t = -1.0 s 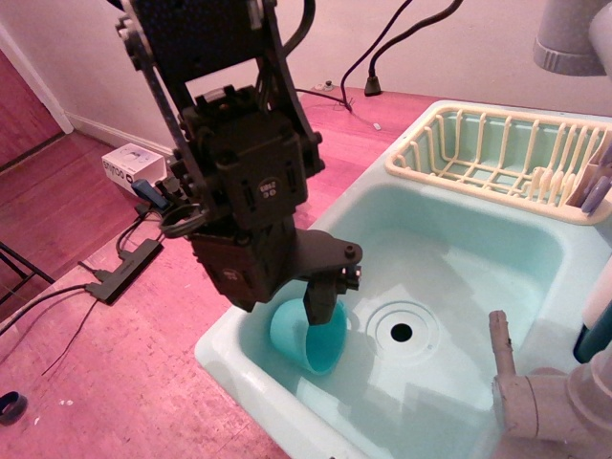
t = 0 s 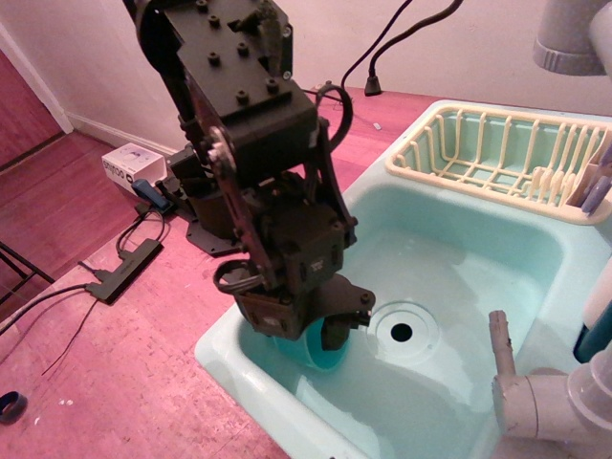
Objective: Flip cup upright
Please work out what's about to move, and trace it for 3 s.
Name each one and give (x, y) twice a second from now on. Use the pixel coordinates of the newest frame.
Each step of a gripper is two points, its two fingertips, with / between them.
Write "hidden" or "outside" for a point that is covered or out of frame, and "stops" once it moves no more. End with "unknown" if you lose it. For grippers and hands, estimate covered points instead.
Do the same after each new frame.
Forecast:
teal plastic cup: (312, 335) (327, 333) (306, 325) (331, 330) (334, 341) stops
black robot gripper: (332, 348)/(269, 335) (308, 350)/(296, 347) (280, 343)/(263, 340) (307, 338)/(278, 344) (320, 342)/(265, 349) (310, 244)/(229, 252) (307, 223)/(221, 231)

